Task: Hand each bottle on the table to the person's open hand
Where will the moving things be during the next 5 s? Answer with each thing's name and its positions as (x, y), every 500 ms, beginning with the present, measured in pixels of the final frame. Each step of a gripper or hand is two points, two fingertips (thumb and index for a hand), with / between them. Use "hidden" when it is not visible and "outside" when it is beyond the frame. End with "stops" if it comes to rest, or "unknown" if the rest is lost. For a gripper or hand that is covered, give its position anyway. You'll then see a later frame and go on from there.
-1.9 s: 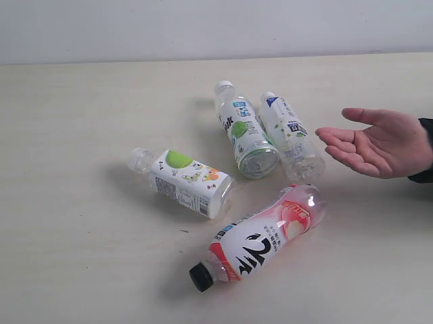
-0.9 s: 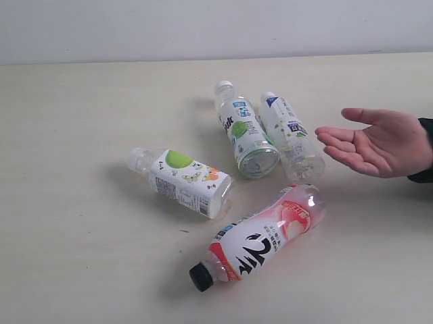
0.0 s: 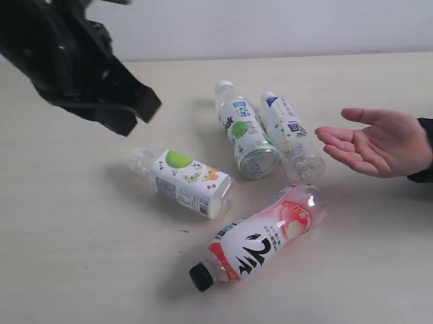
pink bottle with black cap: (260, 236) (260, 236) (260, 236) (260, 236) (259, 235) (254, 229) (322, 183) (352, 159) (368, 144) (373, 149) (372, 158)
person's hand: (342, 112)/(315, 131) (341, 112)/(314, 130) (340, 112)/(314, 130) (339, 113)/(313, 129) (338, 112)/(313, 128) (338, 113)/(312, 128) (339, 117)/(312, 134) (343, 121)/(314, 139) (347, 125)/(315, 144) (350, 130)/(314, 150) (352, 132)/(312, 154)
robot's left gripper: (137, 126)/(137, 127) (254, 178)/(285, 217) (259, 199)/(295, 249) (262, 207)/(296, 257) (263, 206)/(297, 256) (264, 218)/(287, 252) (311, 158)/(357, 182) (418, 99)/outside (386, 127)/outside (360, 158)/(403, 142) (361, 158)/(404, 142)

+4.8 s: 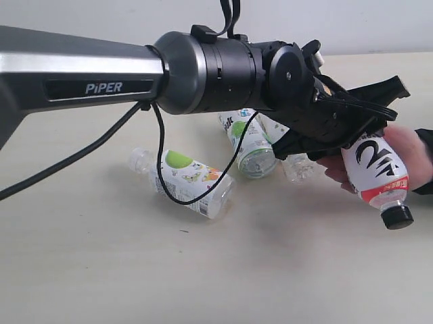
pink bottle with black cap: (371, 159) (374, 156) (378, 153) (405, 127) hidden hidden hidden hidden hidden hidden hidden
person's hand: (352, 132)/(313, 154) (354, 131)/(310, 155) (355, 130)/(308, 157) (367, 114)/(347, 131) outside outside outside outside (339, 128)/(311, 139) (330, 134)/(301, 145) (331, 138)/(303, 151)
robot's left gripper: (361, 158)/(403, 143) (353, 157)/(417, 136) (349, 152)/(425, 129) (303, 81)/(392, 63) (175, 56)/(250, 79) (165, 105)/(170, 108) (167, 86)/(168, 87) (147, 127)/(148, 127) (122, 183)/(122, 184) (119, 174)/(119, 175) (107, 84)/(107, 85)

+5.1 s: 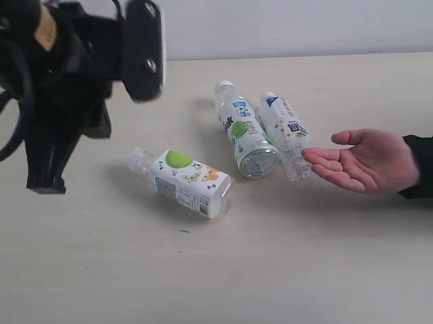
square bottle with butterfly label: (184, 182) (184, 182) (184, 182) (182, 184) (180, 187) (168, 176) (280, 137) (362, 142) (383, 165) (382, 165) (381, 154)
robot's left gripper: (113, 123)/(113, 123) (188, 151)/(188, 151) (217, 140)/(180, 188) (220, 157)/(183, 204) (215, 170)/(187, 206) (197, 170)/(179, 201) (257, 116)/(295, 144) (381, 118)/outside (370, 161)/(419, 141) (368, 161)/(422, 141) (354, 161)/(423, 140)

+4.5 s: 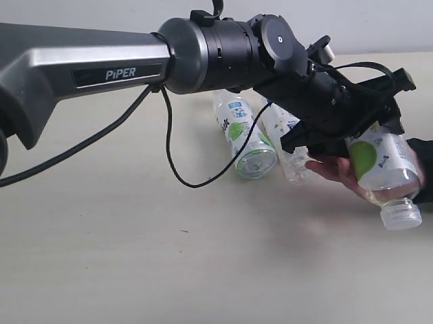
square bottle with butterfly label: (382, 165) (381, 154) (395, 140) hidden hidden hidden hidden hidden hidden hidden hidden
person's hand: (338, 142)/(307, 155) (334, 138)/(308, 150) (342, 128)/(321, 140) (429, 67)/(409, 75) outside outside outside outside outside outside (342, 115)/(316, 130)
robot's left gripper: (368, 161)/(422, 141) (354, 161)/(423, 140) (323, 105)/(396, 92) (259, 82)/(260, 82) (152, 17)/(153, 17) (58, 34)/(59, 34) (69, 58)/(69, 58) (80, 88)/(81, 88) (87, 136)/(87, 136) (92, 141)/(92, 141) (101, 122)/(101, 122)

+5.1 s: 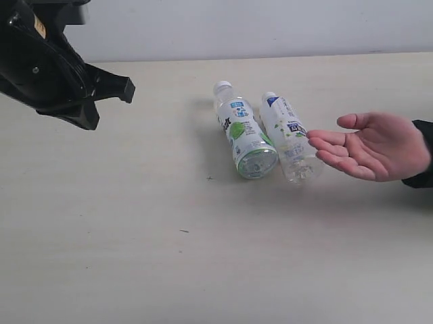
round bottle with lime label: (245, 132) (245, 132) (245, 132) (245, 132) (245, 132) (245, 132) (243, 132) (233, 128) (227, 120) (260, 88) (328, 80)
person's hand: (337, 121)/(307, 134) (336, 128)/(305, 143) (336, 130)/(304, 145) (335, 130)/(303, 144) (335, 131)/(305, 144) (334, 131)/(303, 144) (333, 131)/(303, 143) (333, 131)/(302, 144) (333, 131)/(301, 144) (332, 130)/(299, 144) (331, 130)/(298, 143)
robot's left gripper: (104, 121)/(105, 121) (182, 92)/(182, 92) (256, 95)/(256, 95) (262, 105)/(262, 105) (242, 106)/(264, 109) (235, 101)/(286, 101) (228, 122)/(275, 119) (223, 138)/(257, 138) (218, 118)/(255, 120) (252, 78)/(297, 83) (312, 71)/(371, 64)

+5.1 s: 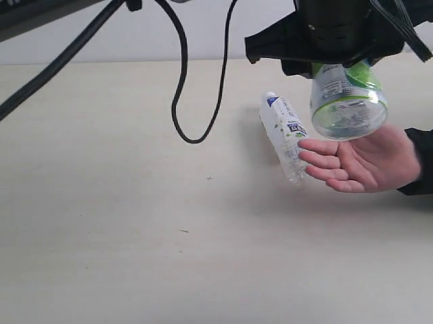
round bottle with lime label: (343, 80) (383, 123) (373, 157) (372, 158) (366, 153) (371, 144) hidden hidden hidden hidden hidden
robot's left gripper: (329, 72)/(390, 63) (367, 123)/(426, 111) (359, 155)/(413, 146) (361, 155)/(414, 147) (349, 155)/(429, 147) (334, 88)/(428, 84) (312, 20)/(345, 26) (309, 52)/(310, 52) (287, 81)/(288, 82) (273, 88)/(274, 88) (273, 89)/(274, 89)

